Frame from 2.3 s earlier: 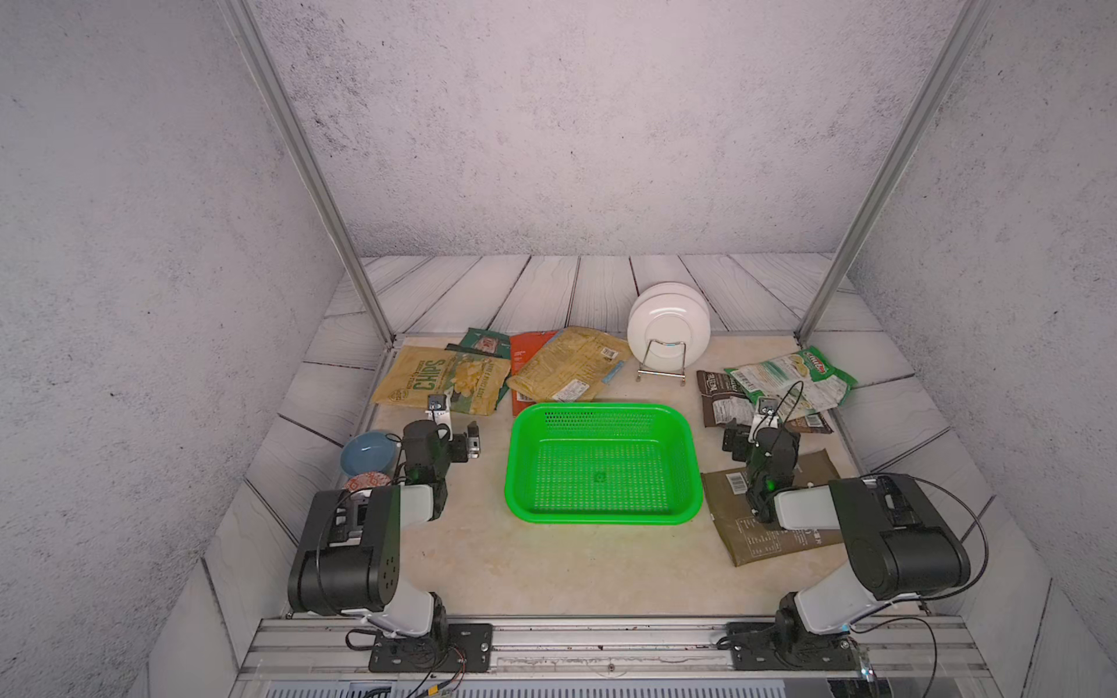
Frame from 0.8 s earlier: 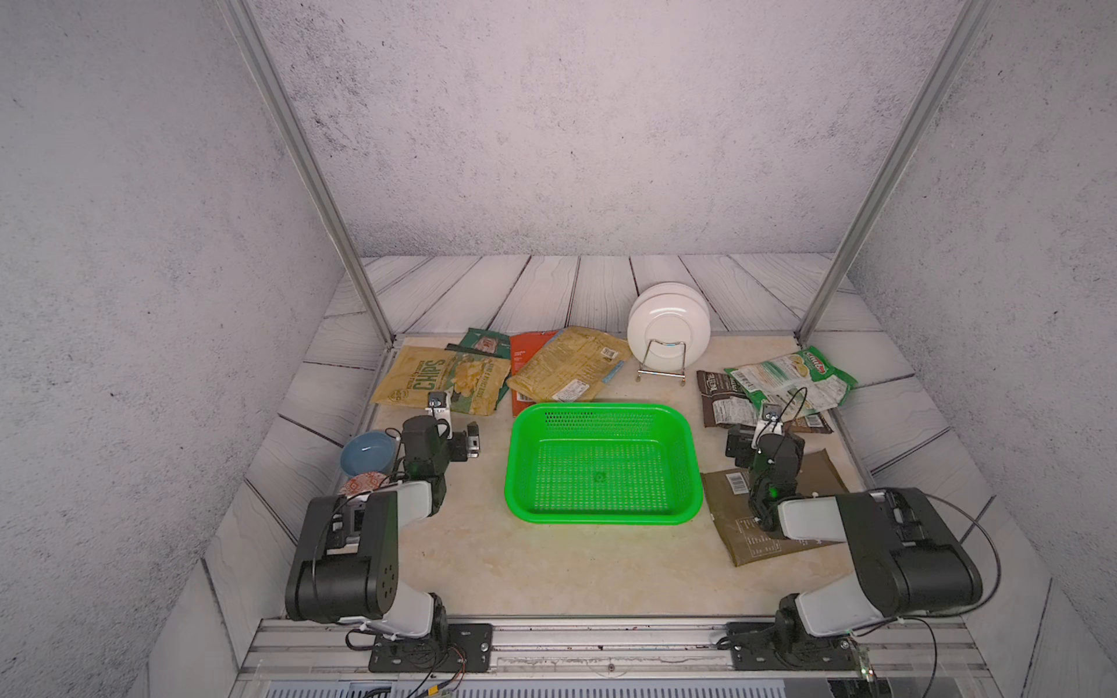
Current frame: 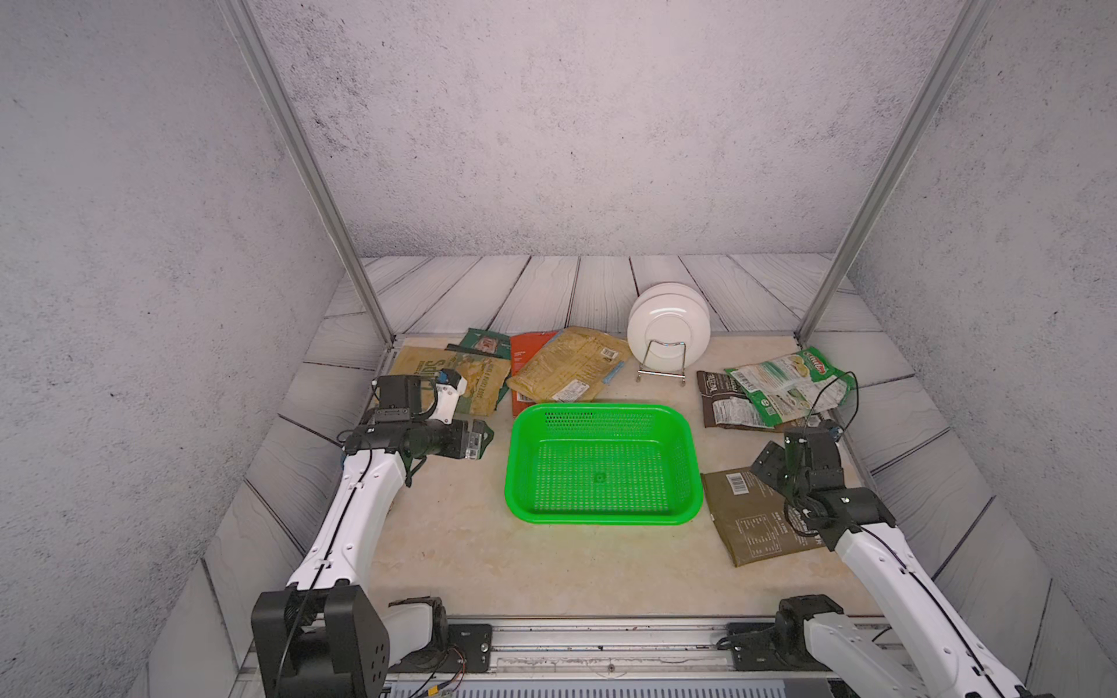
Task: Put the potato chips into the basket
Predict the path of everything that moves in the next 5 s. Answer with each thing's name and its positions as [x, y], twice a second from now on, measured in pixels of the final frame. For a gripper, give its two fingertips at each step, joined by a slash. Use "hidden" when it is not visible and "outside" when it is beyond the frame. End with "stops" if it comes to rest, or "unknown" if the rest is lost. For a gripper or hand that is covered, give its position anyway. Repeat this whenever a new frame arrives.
olive-brown chip bag: [784, 506] [784, 506] [784, 506] [787, 501] [791, 496] [802, 457] [764, 428] [700, 419] [657, 416] [624, 422] [613, 431]
robot's right gripper: [764, 455]/[800, 479] [770, 507]/[803, 537] [763, 528]/[788, 555] [762, 523]/[770, 534] [772, 519]/[774, 521] [796, 485]/[799, 488] [759, 451]/[761, 453] [696, 442]/[698, 443] [645, 433]/[647, 434] [606, 438]/[608, 440] [592, 453]/[594, 455]

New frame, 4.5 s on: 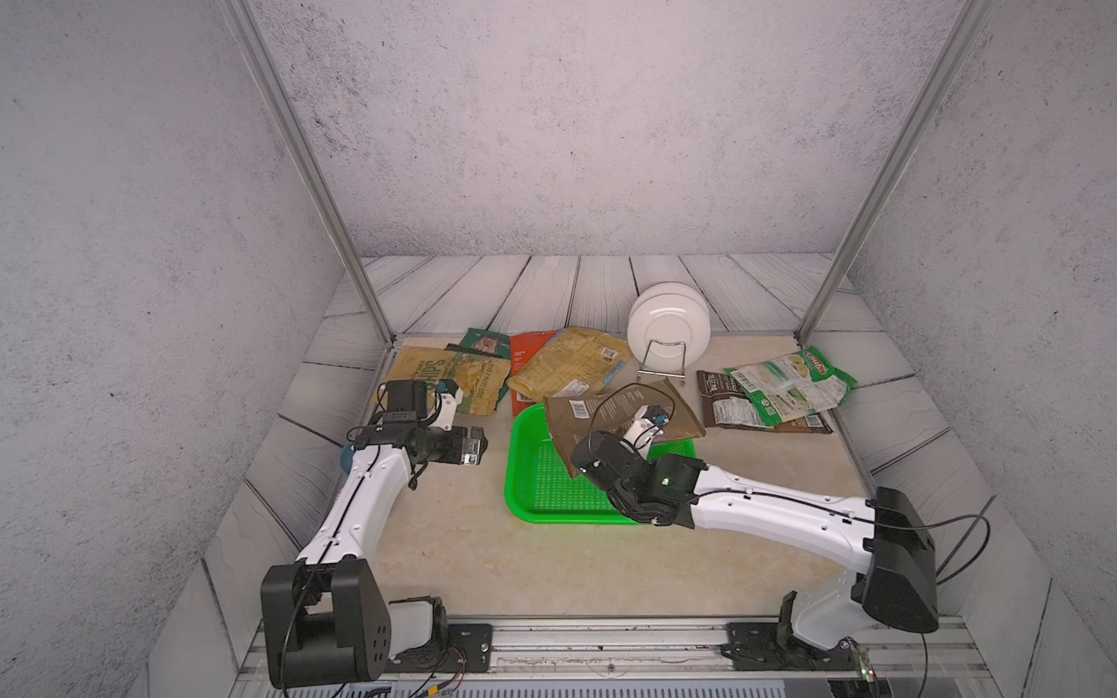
olive-brown chip bag: [623, 424] [613, 432] [601, 440] [605, 449] [610, 459] [606, 462] [598, 469] stops
robot's right gripper: [604, 439]/[607, 441] [591, 453]/[593, 455] [579, 458]/[581, 460] [585, 473]/[587, 475] [590, 473]/[593, 475] [583, 464]/[585, 466] [573, 454]/[584, 466] [567, 449]/[584, 457] [633, 407]/[651, 413] [745, 410]/[763, 414] [759, 406]/[774, 405]

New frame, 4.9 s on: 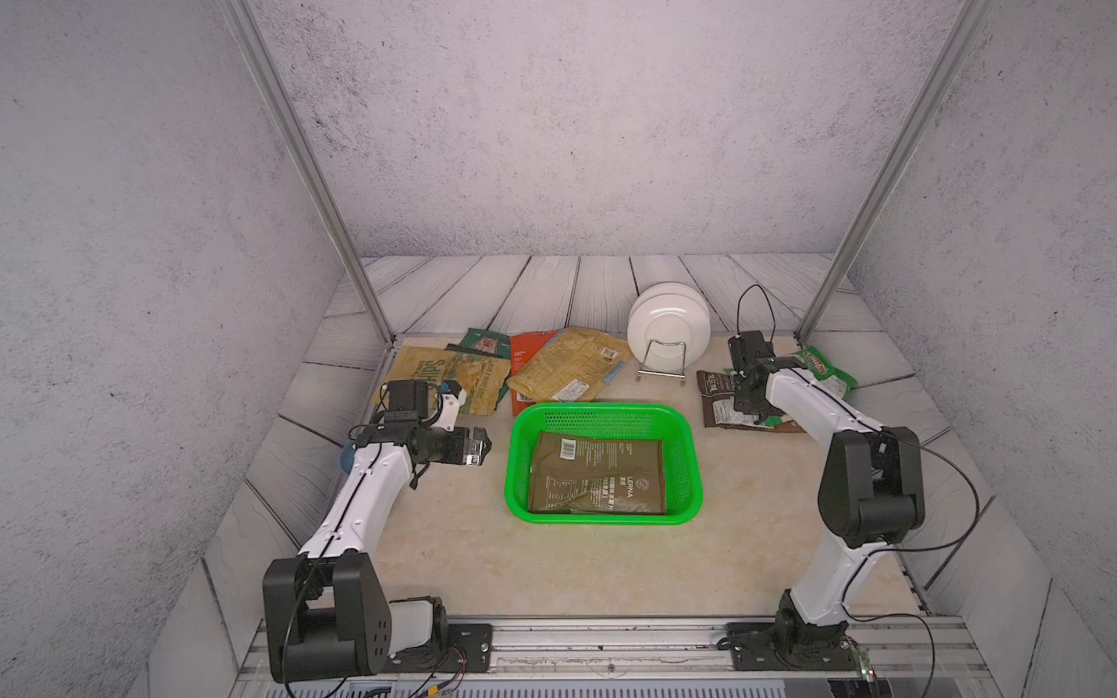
green and white Chuba chip bag: [791, 384] [791, 384] [791, 384] [791, 384] [793, 384] [794, 384] [793, 381] [786, 377] [772, 378] [731, 400] [707, 394]
robot's right gripper: [760, 405]/[776, 405] [765, 403]/[780, 402] [762, 402]/[777, 400] [751, 404]/[769, 402] [746, 407]/[768, 404] [757, 405]/[774, 402] [765, 402]/[766, 402] [781, 380]/[782, 380] [776, 363]/[777, 363] [743, 364]/[744, 364] [708, 359]/[708, 359]

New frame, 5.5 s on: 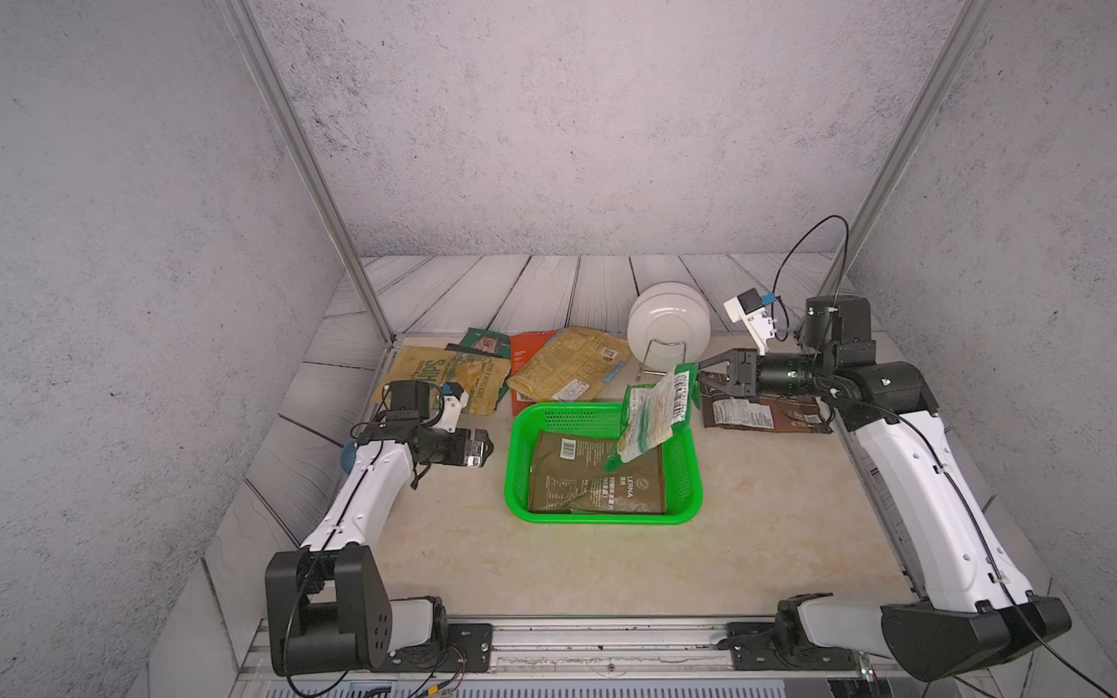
green and white Chuba chip bag: [653, 415] [673, 439] [680, 453] [659, 460] [626, 468] [605, 473] stops
robot's right gripper: [688, 371]/[688, 371] [684, 398]/[684, 398] [687, 422]/[688, 422] [645, 425]/[646, 425] [576, 427]/[586, 429] [566, 431]/[583, 431] [556, 450]/[566, 450] [549, 439]/[563, 438] [580, 423]/[598, 419] [687, 414]/[708, 413] [699, 415]/[723, 412]

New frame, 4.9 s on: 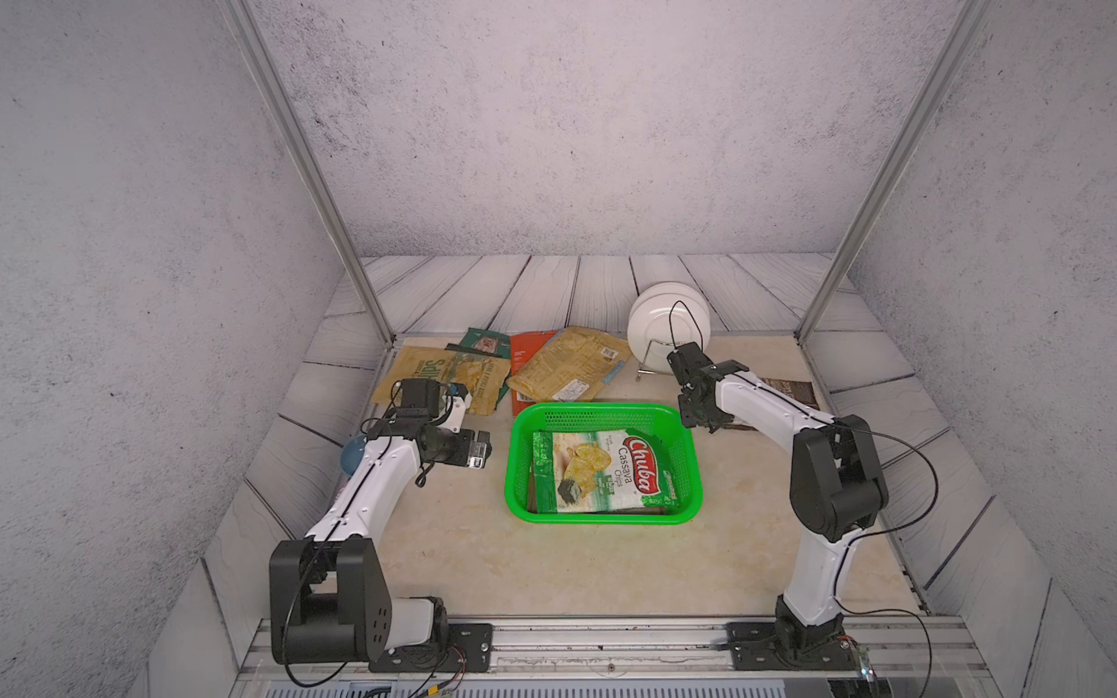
dark brown Kettle chip bag: [763, 403] [763, 403] [763, 403] [764, 403] [763, 402] [750, 396] [726, 392] [715, 385] [683, 391] [660, 415] [648, 438]
robot's right gripper: [697, 416]/[721, 413] [700, 414]/[723, 411] [699, 412]/[718, 408] [708, 413]/[717, 411] [713, 418]/[715, 418] [726, 397]/[727, 397] [735, 374]/[737, 374] [754, 347]/[756, 347] [713, 348]/[714, 348] [677, 371]/[678, 371] [662, 400]/[663, 399]

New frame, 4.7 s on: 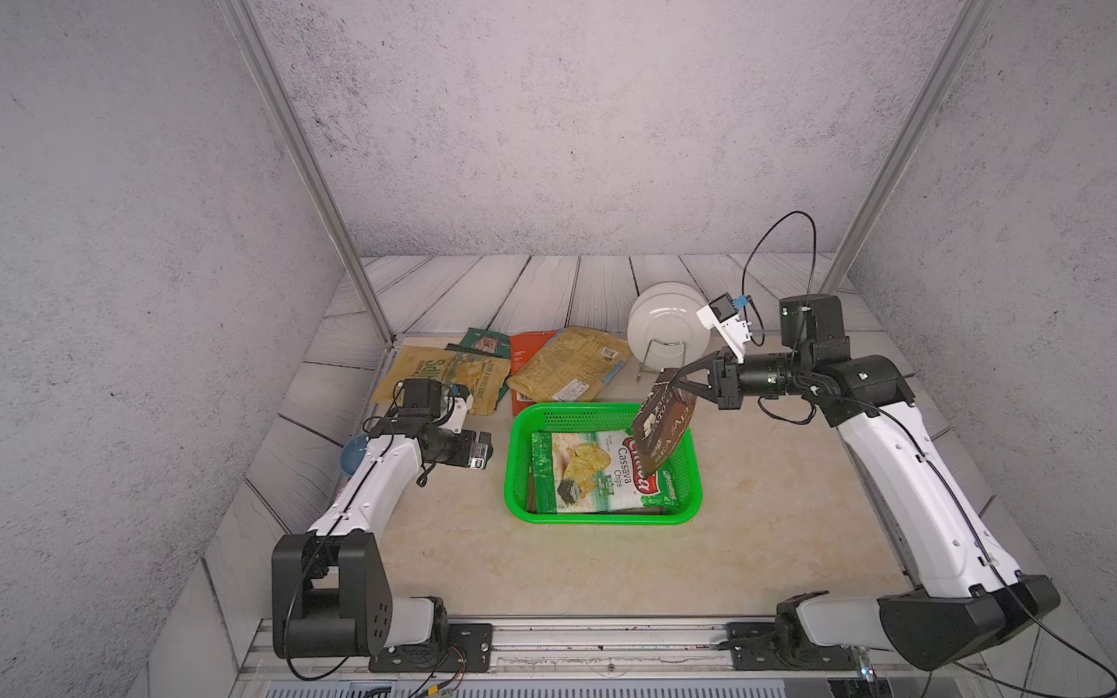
dark brown Kettle chip bag: [661, 424] [637, 450] [654, 449] [664, 447] [664, 444] [659, 442] [619, 456] [601, 462] stops
robot's left gripper: [449, 447]/[491, 452] [451, 447]/[492, 452] [467, 444]/[499, 450] [499, 435]/[525, 446] [464, 451]/[496, 458] [462, 460]/[495, 465] [462, 459]/[495, 464] [461, 459]/[495, 464] [443, 438]/[479, 446] [441, 388]/[473, 399] [475, 385]/[503, 400]
robot's right gripper: [669, 379]/[669, 379] [661, 414]/[661, 413] [674, 409]/[674, 409] [685, 403]/[685, 403] [686, 401]/[686, 400] [669, 392]/[669, 392] [595, 412]/[596, 411] [570, 413]/[577, 411] [598, 431]/[609, 428] [612, 431]/[623, 429] [619, 431]/[631, 429]

